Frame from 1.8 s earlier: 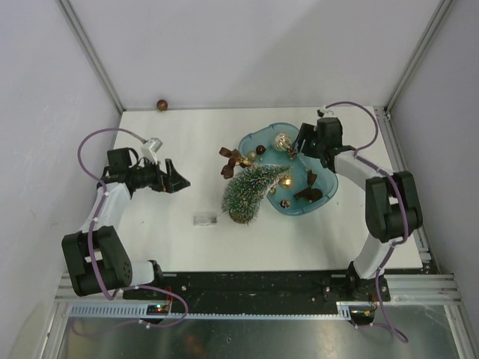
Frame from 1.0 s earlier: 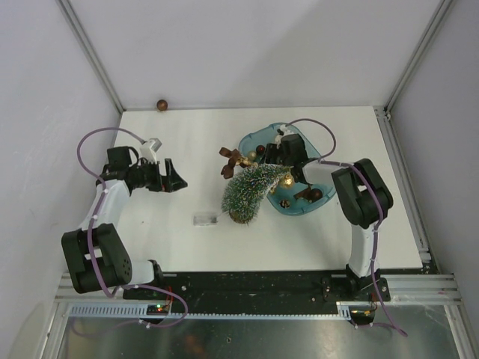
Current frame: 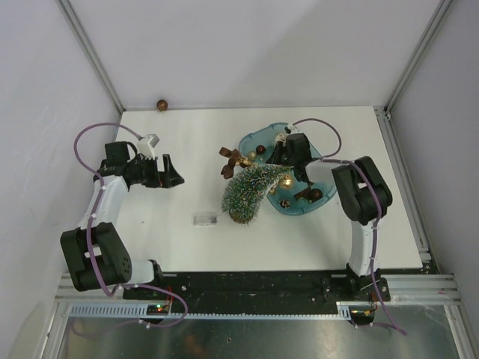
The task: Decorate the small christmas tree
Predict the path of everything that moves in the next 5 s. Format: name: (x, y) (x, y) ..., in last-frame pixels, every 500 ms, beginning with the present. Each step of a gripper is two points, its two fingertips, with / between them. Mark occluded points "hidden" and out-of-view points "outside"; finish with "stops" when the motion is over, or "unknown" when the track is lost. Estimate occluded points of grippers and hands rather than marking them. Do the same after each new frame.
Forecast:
small gold bauble: hidden hidden hidden hidden (290, 155) (305, 151) (313, 155) (324, 241) (327, 296) (321, 298) (320, 298)
robot's left gripper: (165, 179)/(183, 180) (165, 179)/(183, 180) (165, 178)/(183, 179) (165, 176)/(182, 177) (166, 176)/(183, 177) (169, 174)/(185, 176) (170, 174)/(186, 177) (173, 174)/(189, 178) (173, 173)/(189, 178) (174, 170)/(189, 177) (187, 174)/(200, 182)
robot's right gripper: (267, 163)/(270, 163) (261, 171)/(271, 174) (259, 175)/(265, 177) (266, 172)/(271, 173) (290, 149)/(294, 151) (306, 146)/(309, 147) (317, 152)/(318, 151) (306, 155)/(305, 153) (312, 153)/(316, 153) (312, 169)/(319, 171) (311, 186)/(322, 190)

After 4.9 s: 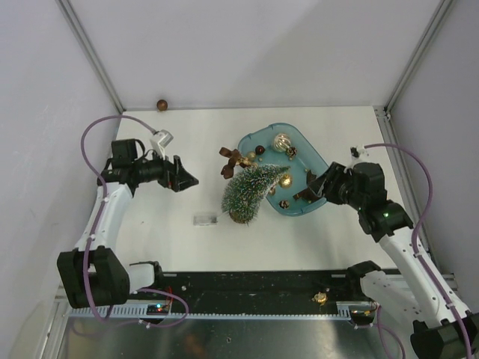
brown ribbon bow: (308, 187) (308, 187) (308, 187) (308, 187) (308, 187) (308, 187) (303, 182) (307, 184) (310, 186) (253, 222) hidden
robot's left gripper: (184, 172)/(198, 181) (201, 179)/(212, 189) (198, 180)/(210, 189) (194, 178)/(206, 186) (193, 178)/(204, 185) (192, 177)/(203, 185) (186, 173)/(198, 181) (182, 167)/(195, 177) stops
robot's right gripper: (310, 184)/(320, 187) (308, 182)/(319, 186) (302, 162)/(312, 164) (304, 165)/(312, 166) (300, 169)/(310, 169) (305, 178)/(317, 180) (306, 179)/(306, 179) (322, 140)/(322, 140) (334, 168)/(334, 168) (249, 215)/(249, 215) (236, 200)/(236, 200)

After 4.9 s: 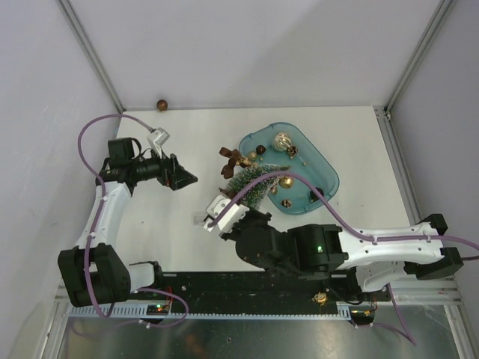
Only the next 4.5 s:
robot's left gripper: (185, 169)/(197, 178) (184, 168)/(197, 178) (184, 168)/(196, 178) (183, 168)/(196, 178) (181, 168)/(194, 178) (178, 167)/(192, 177) (168, 164)/(184, 169) (153, 164)/(174, 167) (148, 163)/(170, 165) unknown
robot's right gripper: (235, 202)/(235, 202) (243, 184)/(243, 184) (240, 185)/(240, 185) (236, 188)/(241, 182) (227, 195)/(240, 180) (223, 184)/(242, 165) (238, 160)/(275, 136) (366, 98)/(403, 109) (350, 132)/(377, 144) unknown

